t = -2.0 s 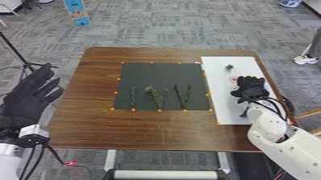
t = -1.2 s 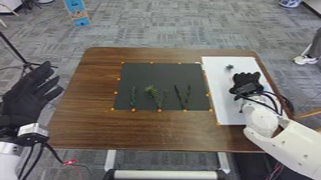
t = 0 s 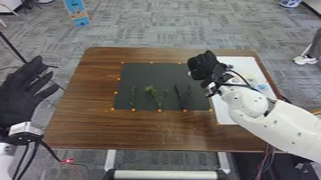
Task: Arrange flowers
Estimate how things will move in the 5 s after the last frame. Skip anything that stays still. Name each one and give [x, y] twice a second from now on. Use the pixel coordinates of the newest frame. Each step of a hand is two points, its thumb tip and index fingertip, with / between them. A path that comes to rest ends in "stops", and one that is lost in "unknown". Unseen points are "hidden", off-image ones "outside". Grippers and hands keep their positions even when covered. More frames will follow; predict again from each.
white flower: [193, 73] [150, 74] [128, 86] [123, 88] [117, 89] [116, 91] hidden hidden hidden [120, 90] [120, 90]
left hand: [58, 87]/[52, 73] [62, 84]/[58, 70] [67, 68]/[64, 55] [71, 65]/[68, 50] [75, 62]/[71, 46] [77, 61]/[73, 46] [77, 62]/[74, 48] [76, 63]/[74, 50] [76, 65]/[74, 52] [75, 66]/[74, 54] [73, 66]/[72, 55]
right hand: [193, 76]/[189, 67] [152, 76]/[146, 68] [129, 89]/[123, 80] [123, 91]/[117, 82] [118, 93]/[111, 83] [117, 94]/[110, 84] [119, 94]/[111, 81] [121, 94]/[114, 82] [123, 95]/[117, 83] [123, 94]/[118, 83] [119, 92]/[115, 82]

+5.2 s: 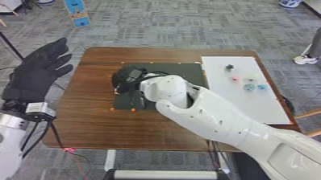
round teal flower: [249, 87] [249, 87] hidden [249, 87] [249, 87] hidden hidden [169, 78] [140, 87] hidden hidden
left hand: [72, 66]/[71, 55] [72, 75]/[69, 62] [74, 82]/[71, 69] [75, 83]/[72, 71] [75, 85]/[73, 72] [74, 85]/[72, 73] [73, 85]/[70, 73] [72, 85]/[69, 73] [79, 80]/[77, 67] [84, 74]/[82, 61] [88, 73]/[87, 60]
right hand: [118, 91]/[113, 82] [170, 71]/[176, 60] [234, 81]/[242, 72] [248, 93]/[251, 80] [248, 90]/[250, 80] [247, 90]/[249, 81] [221, 88]/[221, 79] [178, 83]/[174, 74] [142, 91]/[135, 82] [139, 87]/[132, 77] [138, 82]/[131, 71]

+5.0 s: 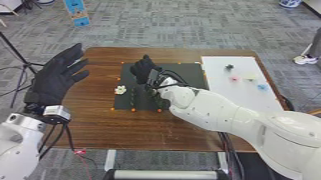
white flower: [120, 90] [120, 90] [120, 90] [120, 90] [120, 90] [120, 90] [120, 90] [120, 90] [120, 90] [119, 92] [117, 96]
round teal flower: hidden hidden [133, 80] [132, 79] [123, 79] [118, 80] [120, 80] [120, 80] [120, 80] [120, 84] [123, 82]
left hand: [88, 73]/[87, 60] [92, 70]/[91, 59] [92, 69]/[91, 58] [91, 69]/[91, 58] [90, 69]/[90, 58] [90, 70]/[90, 59] [92, 70]/[91, 58] [96, 64]/[94, 52] [100, 60]/[98, 46] [96, 61]/[91, 45] [92, 66]/[89, 52]
right hand: [138, 82]/[131, 71] [136, 82]/[127, 70] [134, 83]/[125, 71] [135, 83]/[126, 71] [135, 84]/[126, 71] [135, 83]/[123, 68] [134, 81]/[119, 65] [128, 79]/[117, 67] [125, 84]/[116, 73] [126, 89]/[119, 80] [129, 86]/[123, 76]

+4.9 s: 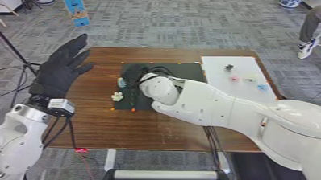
round teal flower: [123, 82] [125, 82] [125, 82] [125, 83] hidden hidden hidden hidden [134, 82] stops
left hand: [93, 66]/[89, 51] [91, 67]/[88, 55] [93, 67]/[87, 53] [95, 66]/[87, 50] [95, 66]/[89, 50] [93, 67]/[89, 53] [93, 67]/[89, 54] [91, 69]/[89, 58] [91, 74]/[90, 63] [92, 76]/[90, 65] [92, 78]/[90, 68]
right hand: [128, 87]/[122, 76] [133, 84]/[127, 73] [128, 83]/[117, 69] [125, 89]/[116, 78] [126, 91]/[120, 82] [130, 91]/[124, 82] [132, 91]/[125, 82] [123, 84]/[114, 74] [174, 61]/[176, 48] [216, 66]/[223, 53] [247, 79]/[254, 66]

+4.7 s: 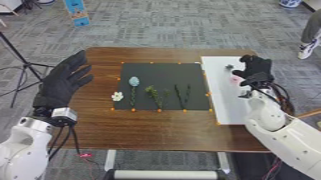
small blue flower: hidden hidden hidden hidden hidden hidden [177, 75] [157, 77] [147, 83] hidden hidden
left hand: [93, 76]/[91, 66] [92, 80]/[90, 70] [91, 81]/[89, 71] [90, 82]/[88, 72] [88, 82]/[86, 72] [81, 82]/[79, 71] [70, 88]/[67, 76] [64, 91]/[61, 79] [70, 86]/[67, 74] [72, 85]/[69, 73] [72, 84]/[69, 72]
right hand: [233, 73]/[240, 60] [257, 84]/[265, 71] [257, 86]/[263, 74] [256, 89]/[261, 77] [255, 88]/[258, 77] [224, 82]/[223, 72] [179, 80]/[174, 69] [158, 81]/[152, 70] [148, 87]/[140, 76] [149, 87]/[141, 76] [150, 84]/[141, 73]

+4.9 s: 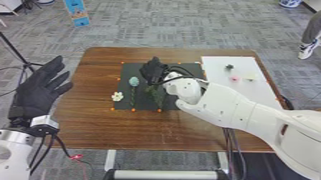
pink flower: [235, 79] [235, 79] [235, 79] [235, 79] [235, 79] [235, 79] hidden hidden [235, 79] hidden [201, 66]
right hand: [149, 84]/[141, 73] [150, 86]/[141, 75] [150, 85]/[141, 75] [150, 85]/[141, 74] [153, 74]/[146, 60] [168, 62]/[165, 44] [199, 72]/[197, 56] [230, 81]/[229, 69] [232, 81]/[231, 69] [233, 82]/[234, 73] [201, 71]/[198, 60]

